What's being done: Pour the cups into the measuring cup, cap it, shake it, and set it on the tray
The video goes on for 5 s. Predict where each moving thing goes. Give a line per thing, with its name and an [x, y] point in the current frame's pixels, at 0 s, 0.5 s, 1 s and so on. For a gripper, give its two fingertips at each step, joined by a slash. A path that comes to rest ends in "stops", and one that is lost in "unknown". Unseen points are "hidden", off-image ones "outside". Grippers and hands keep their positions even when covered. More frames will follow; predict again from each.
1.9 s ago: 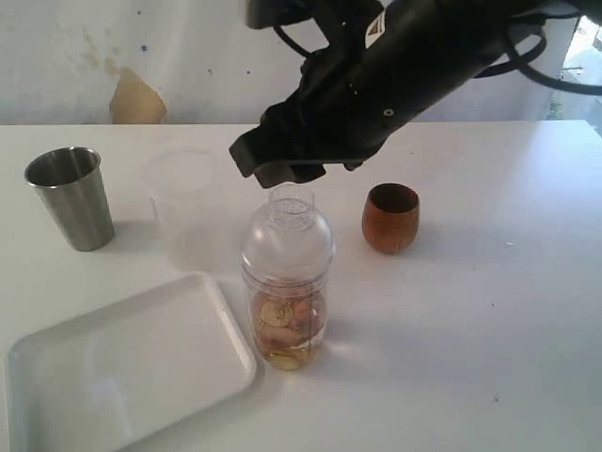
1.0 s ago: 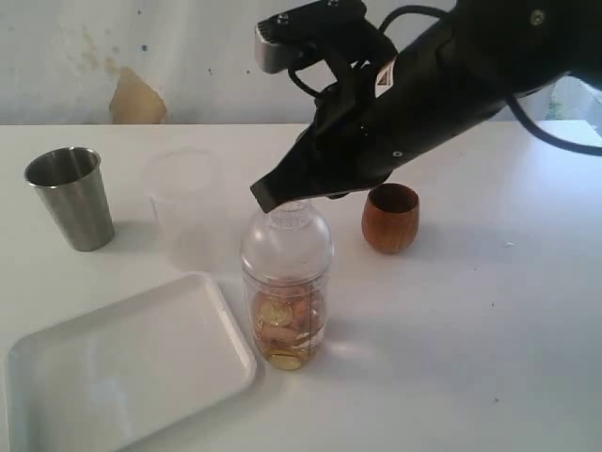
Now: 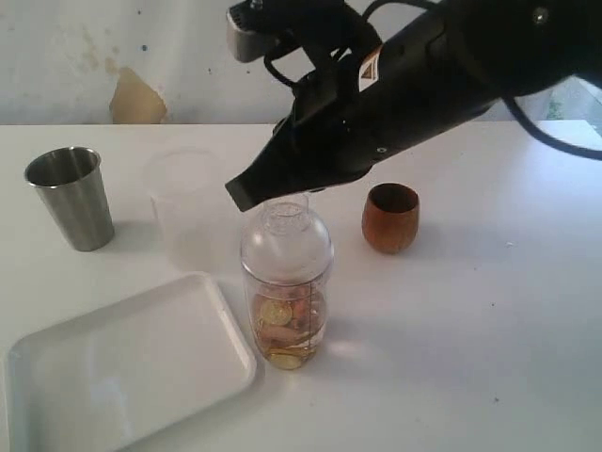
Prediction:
clear measuring shaker cup: [287, 311] [287, 311] [287, 311] [287, 311] [287, 311] [287, 311] [287, 311] [287, 311] [286, 309] [320, 242] [336, 187]
clear domed shaker lid: [287, 242] [287, 245] [286, 242] [286, 242] [286, 242] [285, 242] [284, 242] [284, 242] [284, 240] [332, 160] [349, 83]
robot's right gripper: [273, 170]/[273, 170] [278, 208]/[278, 208] [263, 136]/[299, 113] [240, 156]/[337, 97] [261, 314]/[346, 245] [248, 327]/[328, 268] [229, 309]/[308, 258] [228, 311]/[306, 260] [240, 301]/[306, 260] [242, 274]/[311, 232] [258, 198]/[335, 164]

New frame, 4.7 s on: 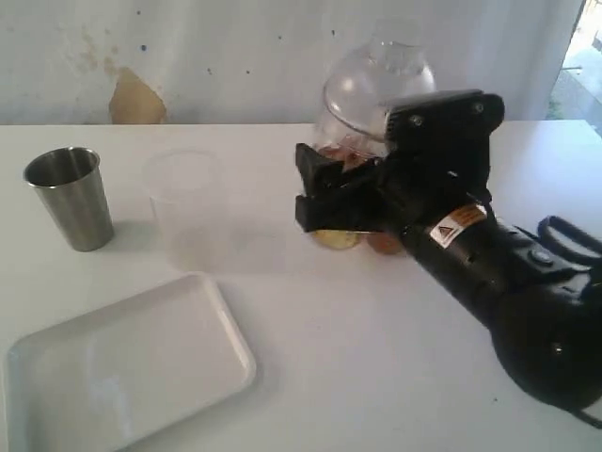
clear measuring shaker cup: [356, 177] [323, 193] [315, 200] [293, 187] [271, 174] [285, 149] [309, 122] [327, 100] [321, 93] [300, 89] [296, 74]
clear domed shaker lid: [381, 83] [328, 83] [317, 82] [290, 70] [262, 59] [254, 66] [251, 79] [248, 95] [240, 96] [226, 109] [223, 102]
robot's right gripper: [288, 160]/[368, 141] [259, 183]/[337, 152] [247, 182]/[326, 154] [207, 168]/[290, 137] [200, 149]/[286, 126] [269, 152]/[335, 115] [267, 138]/[302, 78] [294, 136]/[306, 72] [292, 124]/[293, 59] [284, 121]/[272, 59] [281, 105]/[264, 44]

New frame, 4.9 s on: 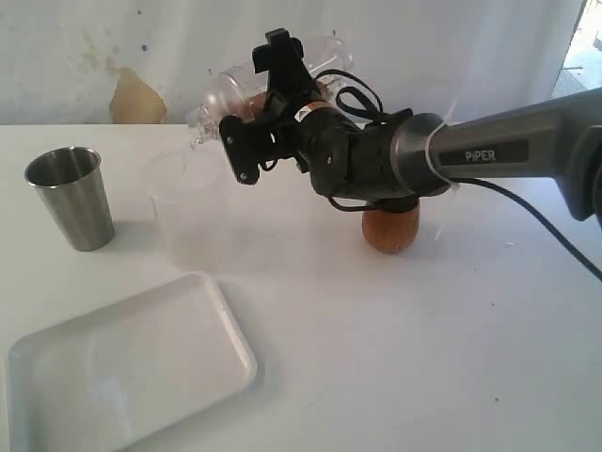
clear measuring shaker cup: [295, 77] [297, 62] [303, 57] [308, 53] [307, 48] [290, 44] [278, 43] [276, 42] [274, 41] stops
clear domed shaker lid: [222, 105] [227, 90] [232, 87] [237, 83] [240, 80] [228, 86] [220, 94] [218, 94] [216, 93] stops
robot's right gripper: [280, 110]/[264, 48] [282, 91]/[266, 29] [280, 86]/[262, 24] [298, 86]/[282, 24] [295, 79]/[277, 19] [286, 73]/[261, 15] [269, 70]/[235, 18] [269, 69]/[234, 17] [269, 69]/[234, 17] [265, 71]/[233, 17] [263, 66]/[231, 11]

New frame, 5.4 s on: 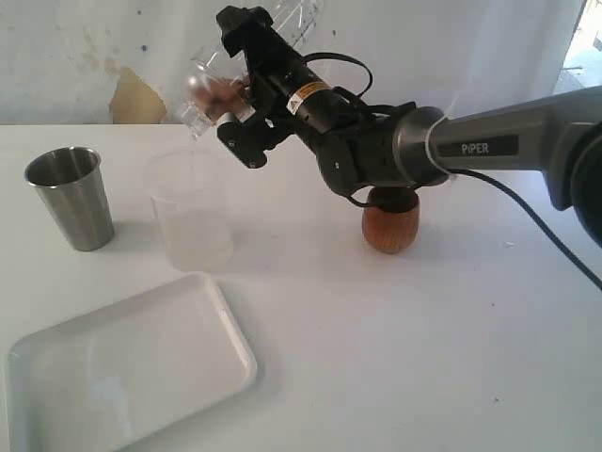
clear measuring shaker cup: [267, 38] [278, 36] [284, 40] [273, 43] [265, 43] [272, 42] [281, 42] [289, 43] [279, 42] [297, 56] [307, 99]
clear domed shaker lid: [210, 89] [218, 84] [227, 88] [219, 94] [215, 100] [219, 96] [225, 90] [229, 87] [222, 91] [229, 72] [306, 41]
robot's right gripper: [261, 64]/[227, 13] [267, 65]/[236, 11] [275, 69]/[245, 17] [264, 68]/[228, 22] [261, 68]/[225, 23] [259, 69]/[221, 25] [275, 70]/[244, 19] [283, 73]/[257, 19] [270, 69]/[237, 20] [270, 81]/[266, 19] [285, 73]/[342, 89]

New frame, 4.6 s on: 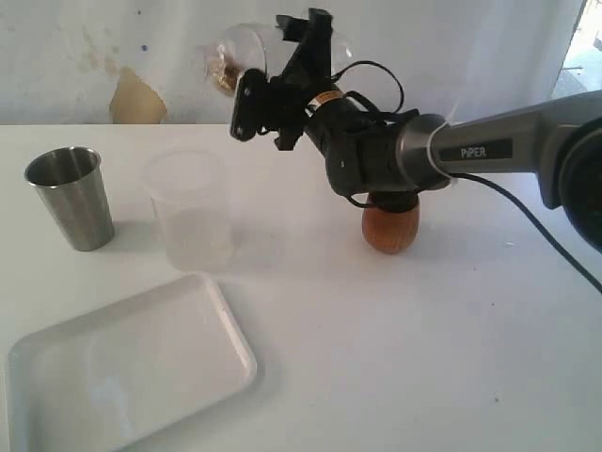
clear measuring shaker cup: [308, 62] [307, 108] [291, 99] [213, 108] [92, 202] [66, 330] [70, 333] stops
clear domed shaker lid: [233, 60] [324, 36] [293, 22] [185, 11] [62, 87] [30, 233] [38, 247] [45, 262] [51, 265] stops
robot's right gripper: [267, 85]/[286, 23] [282, 78]/[341, 85] [254, 72]/[317, 67] [150, 96]/[220, 66] [15, 198]/[110, 143] outside/[53, 260] [21, 360]/[72, 277] [7, 353]/[69, 261] [3, 351]/[71, 254] outside/[43, 156] outside/[127, 66]

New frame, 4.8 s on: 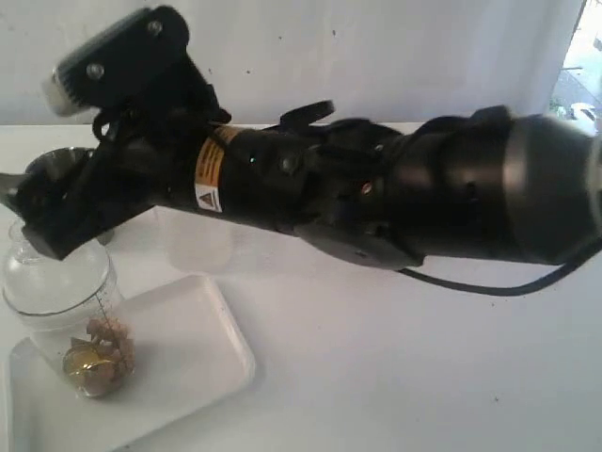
robot's right gripper: outside/[92, 106] [89, 12]/[213, 10] outside outside outside outside outside outside outside outside outside

